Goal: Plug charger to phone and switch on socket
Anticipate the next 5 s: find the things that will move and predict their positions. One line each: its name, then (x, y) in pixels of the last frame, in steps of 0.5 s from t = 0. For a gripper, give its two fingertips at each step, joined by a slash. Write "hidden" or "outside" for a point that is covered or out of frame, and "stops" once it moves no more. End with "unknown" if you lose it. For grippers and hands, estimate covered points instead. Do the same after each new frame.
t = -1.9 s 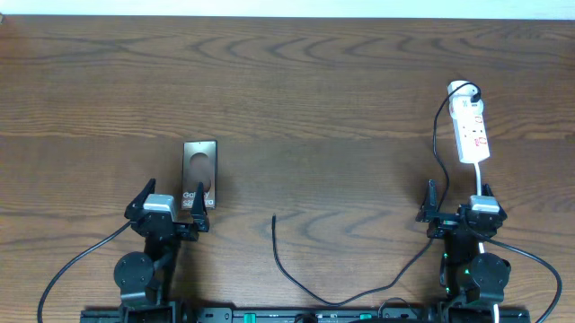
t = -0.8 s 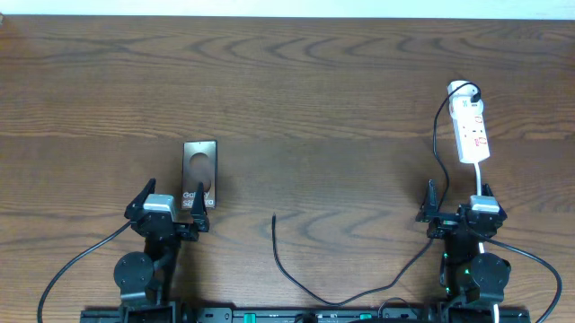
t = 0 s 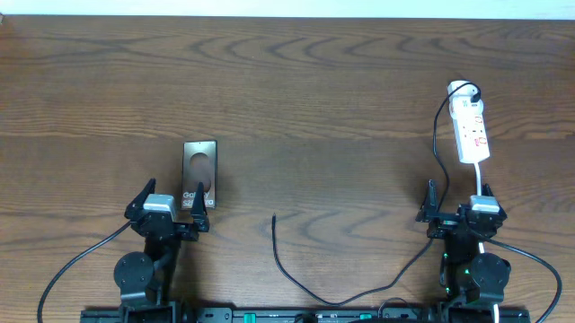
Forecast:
robot's left gripper: (156, 180)/(201, 185) (156, 180)/(201, 185) (156, 180)/(201, 185) (156, 180)/(201, 185) (159, 186)/(202, 190) (150, 147)/(195, 150) (151, 139)/(194, 137) (158, 158)/(199, 157) (168, 154)/(187, 153) (156, 156)/(201, 156) (179, 158)/(220, 160)

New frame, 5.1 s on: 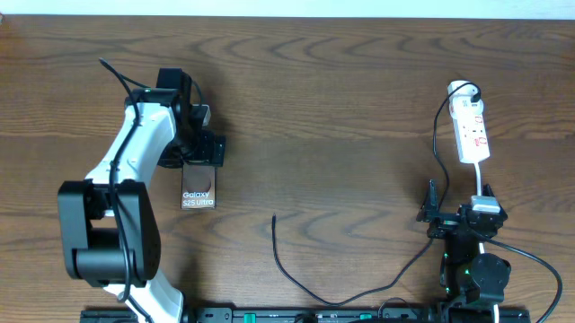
robot's left gripper: (180, 160)/(220, 162) (175, 163)/(215, 165) (179, 166)/(218, 167) (180, 168)/(219, 169) (179, 167)/(218, 168) (179, 169)/(218, 171) (180, 177)/(219, 178) stops

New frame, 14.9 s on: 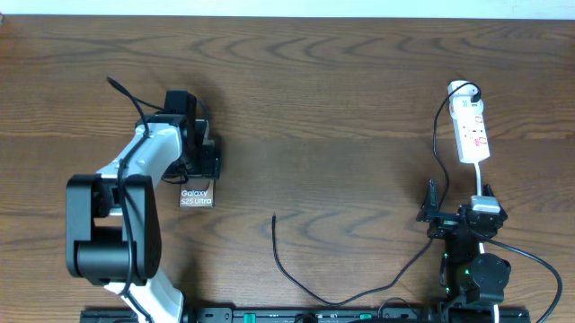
Galaxy S25 Ultra phone: (198, 173) (198, 174) (200, 175) (200, 175) (200, 175) (200, 175) (201, 175) (202, 175) (203, 175) (204, 176) (206, 164)

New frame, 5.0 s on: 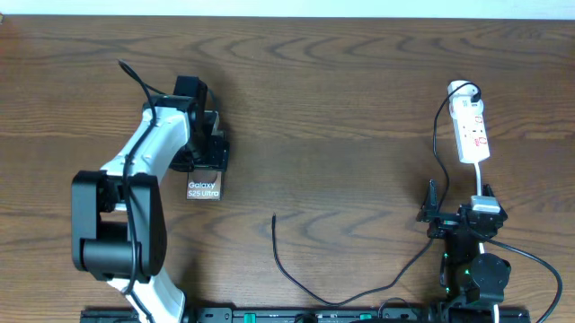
Galaxy S25 Ultra phone: (206, 164) (241, 150) (260, 126) (279, 102) (270, 89) (268, 86) (268, 86) (268, 86) (267, 85) (266, 82) (264, 75)
robot's left gripper: (191, 165)/(222, 167) (228, 154)/(255, 149) (274, 118)/(284, 95) (284, 111)/(285, 73) (269, 108)/(266, 68) (269, 103)/(267, 62) (269, 103)/(267, 62) (269, 103)/(267, 62) (269, 103)/(267, 62) (268, 96)/(265, 58) (265, 90)/(264, 55)

